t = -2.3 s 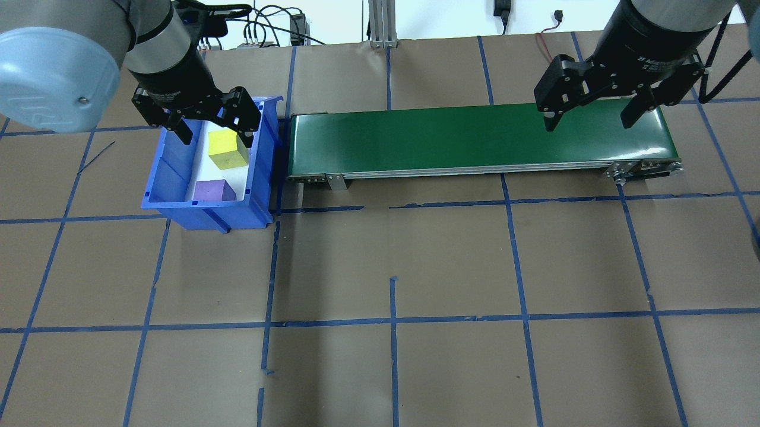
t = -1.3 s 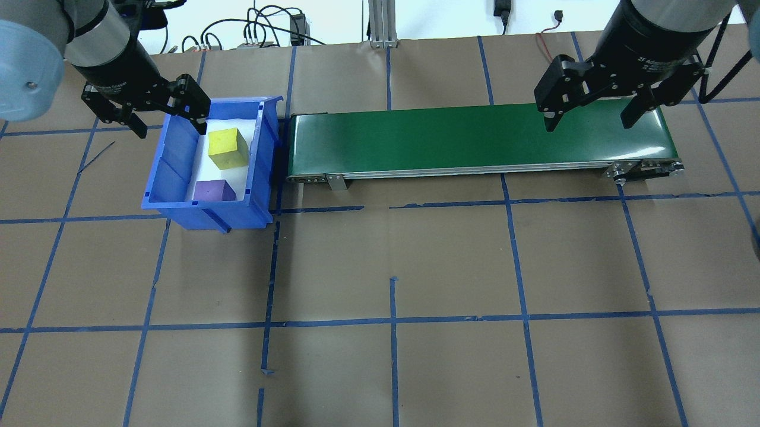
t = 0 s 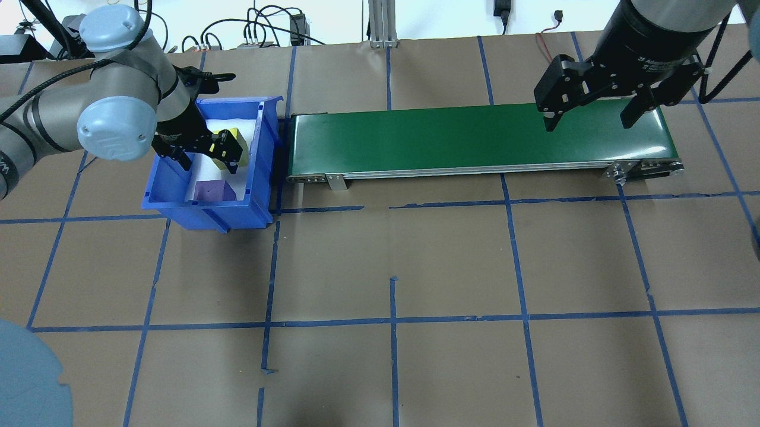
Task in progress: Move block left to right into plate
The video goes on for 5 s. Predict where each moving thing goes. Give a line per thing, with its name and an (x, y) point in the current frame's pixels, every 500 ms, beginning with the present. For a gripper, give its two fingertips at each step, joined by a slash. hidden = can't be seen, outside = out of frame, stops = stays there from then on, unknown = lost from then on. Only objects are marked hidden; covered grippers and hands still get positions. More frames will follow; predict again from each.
purple block: (215, 195) (215, 195) (215, 195) (215, 195) (210, 185) (200, 149) (237, 118) (312, 120) (332, 129) (348, 129) (365, 128)
robot's left gripper: (189, 167)/(232, 170) (184, 171)/(227, 174) (188, 180)/(230, 183) (195, 193)/(232, 195) (205, 196)/(221, 197) (182, 145)/(200, 145) (206, 107)/(226, 107) (301, 118)/(319, 116) (306, 126)/(348, 121) (295, 101)/(339, 97) (228, 86)/(274, 81)

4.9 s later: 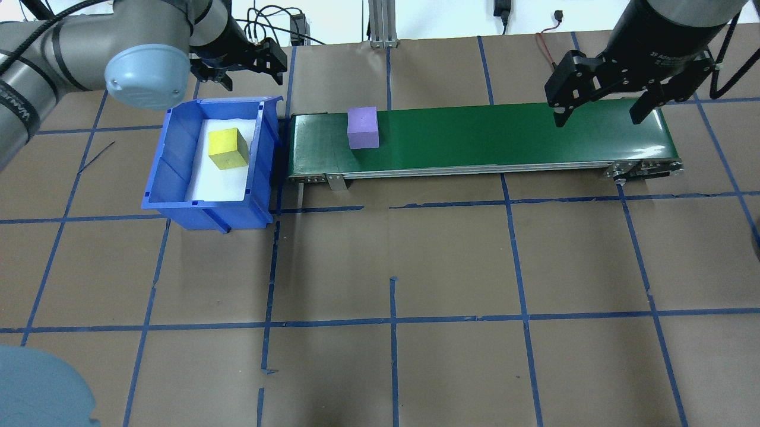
purple block: (363, 128) (379, 127) (396, 127) (412, 126) (429, 125) (445, 125) (462, 123) (478, 123) (494, 122) (510, 121) (526, 120)
yellow block: (228, 148) (228, 148) (228, 148) (228, 148) (221, 132) (217, 107) (275, 117) (308, 133) (323, 128) (339, 127) (354, 127)
robot's left gripper: (235, 87)/(281, 81) (194, 105)/(238, 99) (199, 126)/(239, 118) (230, 145)/(236, 143) (223, 128)/(227, 128) (217, 101)/(223, 100) (279, 113)/(285, 112) (288, 132)/(328, 122) (286, 111)/(326, 102) (239, 109)/(291, 100) (201, 136)/(262, 128)
robot's right gripper: (560, 120)/(631, 118) (600, 109)/(664, 106) (635, 111)/(686, 101) (663, 120)/(704, 101) (670, 136)/(702, 109) (673, 136)/(692, 103) (673, 142)/(677, 104) (669, 151)/(664, 113) (658, 142)/(646, 106) (658, 142)/(642, 104) (655, 142)/(640, 103)

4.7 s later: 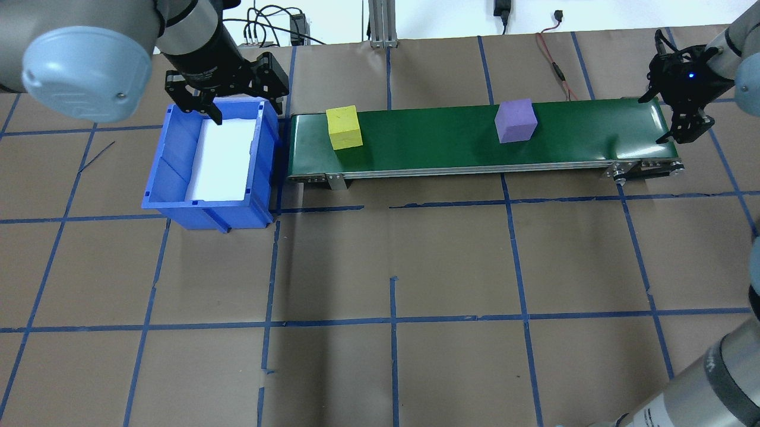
purple block: (515, 121) (531, 120) (547, 120) (563, 119) (579, 118) (594, 117) (612, 117) (671, 115) hidden hidden hidden
yellow block: (344, 127) (359, 127) (374, 126) (390, 126) (405, 125) (421, 125) (437, 124) (453, 123) (469, 123) (485, 122) (501, 121)
robot's left gripper: (224, 119)/(279, 110) (196, 138)/(257, 130) (184, 139)/(246, 129) stops
robot's right gripper: (659, 141)/(643, 103) (650, 144)/(635, 106) (640, 138)/(628, 99) (622, 132)/(611, 94) (610, 131)/(602, 93) (605, 134)/(597, 98) (604, 125)/(603, 119) (655, 115)/(654, 111) (754, 165)/(755, 161) outside outside

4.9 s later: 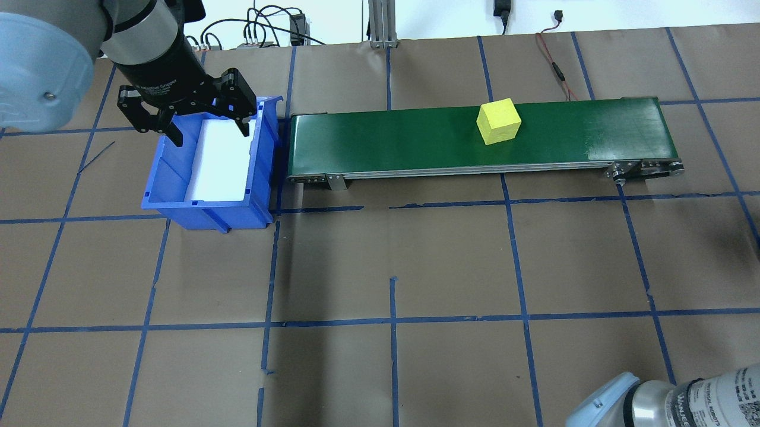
yellow block: (499, 121) (516, 120) (532, 120) (547, 119) (564, 118) (580, 117) (597, 117) (612, 116) (628, 113) (703, 121) hidden
robot's right gripper: outside outside outside (703, 161)/(694, 120) (669, 138)/(654, 98) (642, 130)/(626, 91) (633, 126)/(617, 87) (623, 124)/(613, 101) (626, 116)/(625, 113) (707, 124)/(707, 120) outside

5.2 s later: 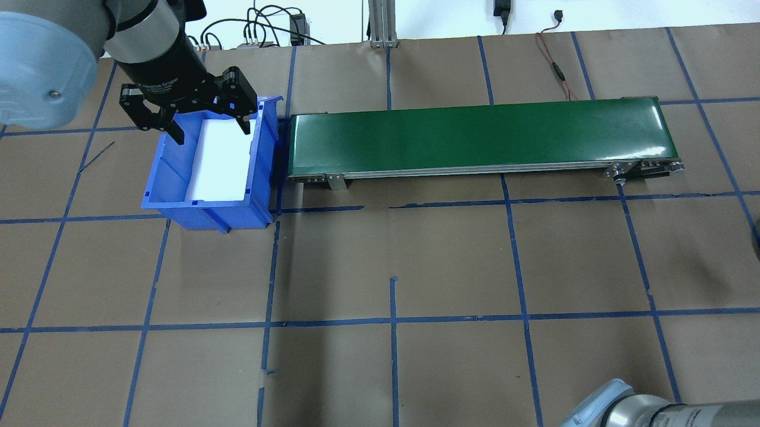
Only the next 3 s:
robot's right gripper: outside outside outside outside outside (757, 200)/outside (593, 138)/(651, 122)

